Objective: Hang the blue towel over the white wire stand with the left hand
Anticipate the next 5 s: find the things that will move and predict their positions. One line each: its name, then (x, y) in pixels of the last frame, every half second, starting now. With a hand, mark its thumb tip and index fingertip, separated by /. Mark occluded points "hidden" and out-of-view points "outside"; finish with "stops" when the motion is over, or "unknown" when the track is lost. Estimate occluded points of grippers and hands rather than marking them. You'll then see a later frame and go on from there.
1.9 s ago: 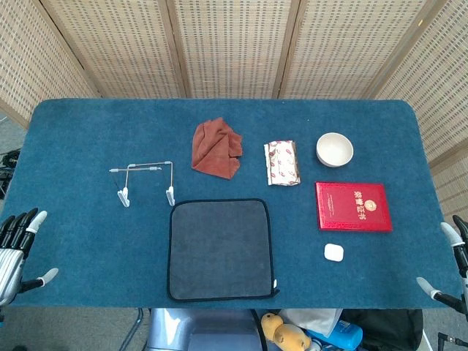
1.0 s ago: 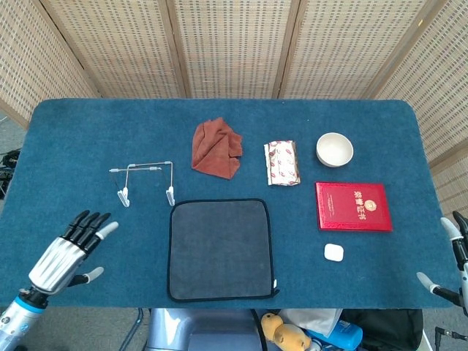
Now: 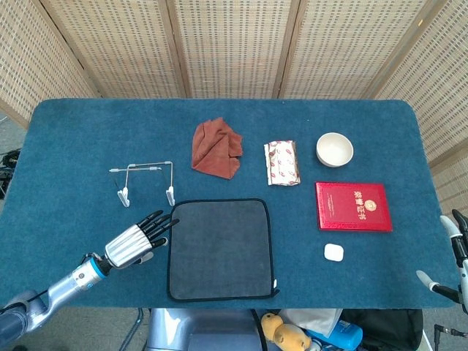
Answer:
blue and grey towel: (221, 249) (221, 249) (221, 249) (221, 249) (221, 249) (221, 249) (222, 249) (227, 249) (235, 249) (241, 249) (244, 249)
left robot hand: (153, 254)/(167, 241) (160, 251)/(174, 237) (165, 249)/(180, 235) (170, 248)/(185, 235) (176, 247)/(187, 238) (179, 246)/(188, 240) (185, 245)/(192, 239) (204, 244)/(211, 239) (229, 244)/(235, 239) (249, 242)/(255, 238) (259, 239)/(265, 235)
right robot hand: (417, 271)/(441, 216) (416, 270)/(439, 215) (414, 269)/(434, 214) (414, 269)/(435, 214) (414, 270)/(436, 215) (415, 270)/(437, 215) (415, 270)/(437, 215) (415, 270)/(437, 215) (416, 268)/(438, 213) (419, 266)/(443, 210) (421, 265)/(446, 208)

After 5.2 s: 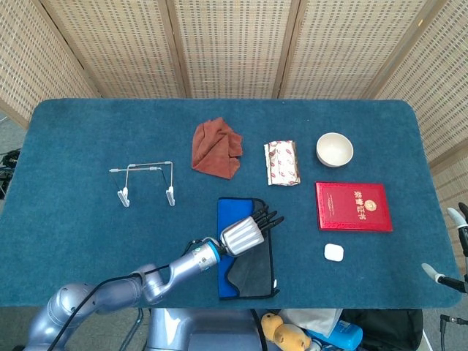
left robot hand: (261, 238)/(267, 233) (260, 238)/(280, 224) (239, 225)/(264, 203) (223, 210)/(245, 182) (226, 206)/(242, 178) (221, 203)/(229, 179) (221, 204)/(228, 182) (223, 205)/(229, 184) (224, 207)/(229, 187) (223, 209)/(229, 191) (223, 211)/(228, 195)

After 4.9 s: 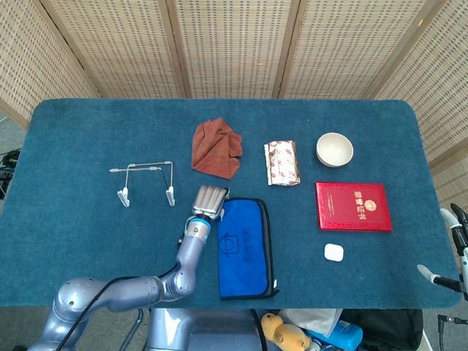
blue and grey towel: (245, 249) (245, 251) (245, 252) (245, 251) (233, 217) (202, 174) (162, 152) (139, 157) (122, 166) (126, 180) (130, 185)
left robot hand: (223, 210)/(228, 193) (222, 214)/(226, 203) (222, 214)/(226, 204) (225, 211)/(227, 203) (213, 184)/(214, 174) (181, 154)/(182, 142) (140, 141)/(140, 128) (110, 146)/(110, 132) (90, 159)/(90, 145) (86, 183)/(88, 169) (88, 204)/(91, 190)

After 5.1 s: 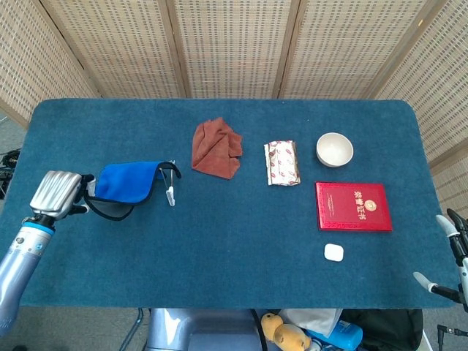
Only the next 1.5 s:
left robot hand: (88, 208)/(91, 195) (96, 220)/(102, 191) (88, 224)/(91, 170) (65, 229)/(58, 173)

